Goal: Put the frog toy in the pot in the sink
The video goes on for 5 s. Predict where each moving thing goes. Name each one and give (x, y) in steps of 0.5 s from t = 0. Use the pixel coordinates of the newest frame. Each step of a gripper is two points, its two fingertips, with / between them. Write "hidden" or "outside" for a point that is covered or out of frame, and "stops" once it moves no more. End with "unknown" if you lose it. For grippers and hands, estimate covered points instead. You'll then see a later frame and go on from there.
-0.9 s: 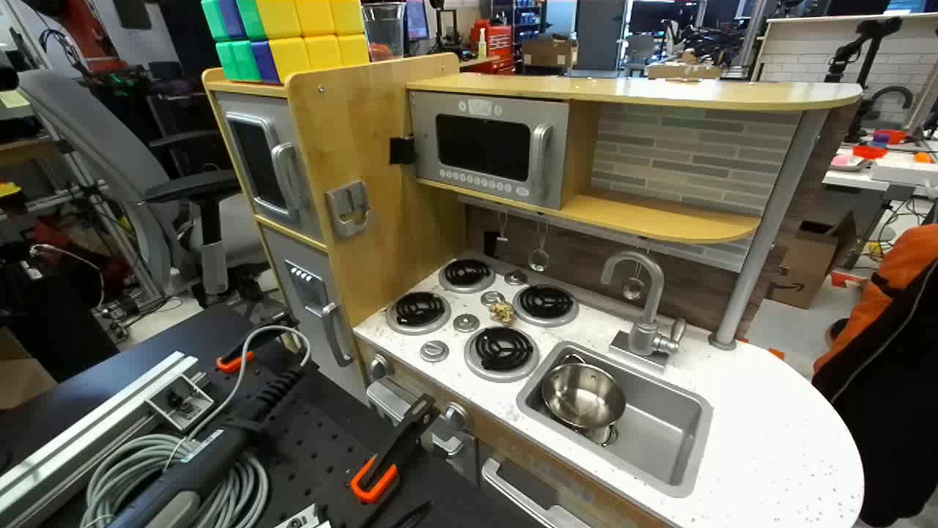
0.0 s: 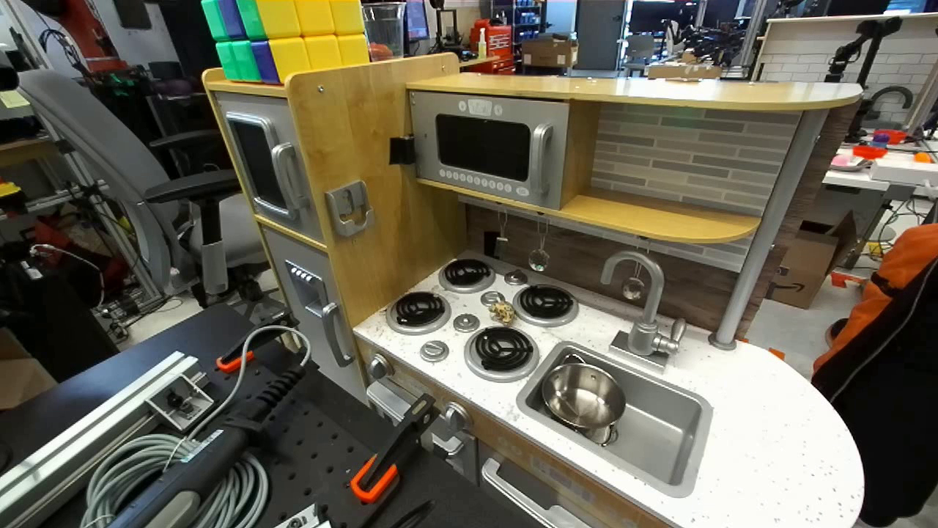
gripper: (162, 0)/(142, 26) (163, 0)/(142, 26) (257, 62)/(232, 70) (349, 151)/(322, 143) (417, 190)/(390, 177) (448, 204)/(421, 191) (467, 215)/(438, 202) (526, 249)/(491, 230) (520, 269)/(490, 245) (520, 274)/(491, 249) (514, 292)/(488, 266)

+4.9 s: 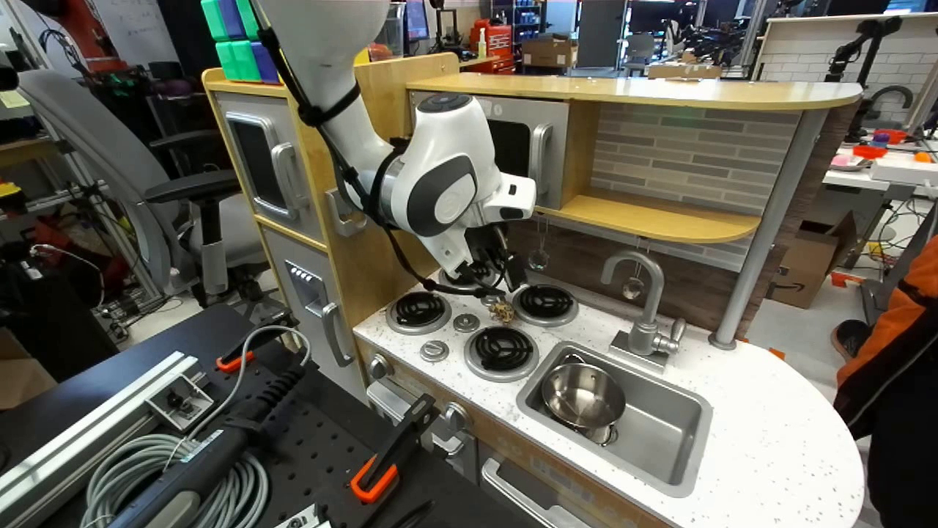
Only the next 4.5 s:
small spotted frog toy: (503, 312) (503, 312) (503, 312) (503, 312) (503, 308) (506, 302) (544, 312) (578, 338) (586, 359) (590, 402)
gripper: (514, 288)/(487, 262) (510, 301)/(487, 275) (510, 313)/(489, 288) (509, 322)/(495, 301) (501, 315)/(497, 309) (501, 304)/(499, 301) (536, 318)/(535, 314) (570, 346)/(570, 342) (571, 365)/(570, 352) (581, 342)/(573, 315)

